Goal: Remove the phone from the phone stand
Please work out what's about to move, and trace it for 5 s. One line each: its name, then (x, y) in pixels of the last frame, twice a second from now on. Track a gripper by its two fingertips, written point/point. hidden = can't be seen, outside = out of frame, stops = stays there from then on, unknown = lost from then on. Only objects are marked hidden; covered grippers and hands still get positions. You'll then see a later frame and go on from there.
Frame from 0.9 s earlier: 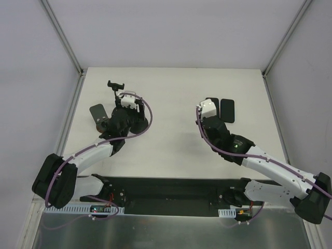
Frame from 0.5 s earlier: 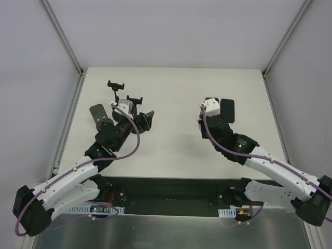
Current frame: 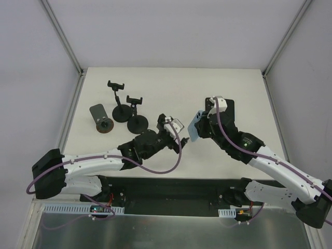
phone in light blue case: (196, 126) (194, 122) (195, 121) (195, 125) (181, 117) (181, 126) (181, 126) (185, 123) (189, 121) (196, 112) (196, 108)
robot's left gripper: (175, 121)/(189, 137) (186, 121)/(198, 135) (190, 124)/(194, 128) (190, 127)/(191, 128) (179, 124)/(180, 124) (181, 133)/(182, 133) (183, 132)/(184, 132) (183, 132)/(184, 133) (174, 125)/(184, 131) (130, 118)/(147, 118) (93, 121)/(115, 120)
robot's right gripper: (197, 123)/(198, 123) (195, 123)/(197, 123) (195, 122)/(197, 123) (195, 114)/(209, 120) (201, 111)/(218, 111) (182, 117)/(196, 112) (176, 118)/(190, 116) (175, 121)/(186, 119) (180, 119)/(192, 118) (191, 103)/(204, 103) (190, 102)/(202, 101)

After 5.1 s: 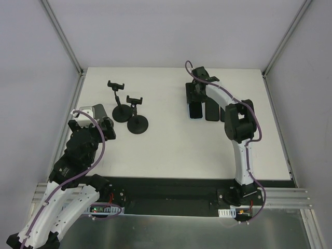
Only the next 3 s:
robot's left gripper: (90, 123)/(112, 121) (84, 124)/(106, 121) (82, 124)/(105, 120) (79, 125)/(101, 120) (74, 128)/(95, 121) (66, 131)/(86, 123) (67, 132)/(87, 123)
robot's right gripper: (190, 103)/(201, 102) (191, 103)/(203, 103) (192, 105)/(204, 105) (190, 106)/(205, 106) (208, 89)/(227, 90) (251, 113)/(273, 118) (249, 122)/(271, 128)

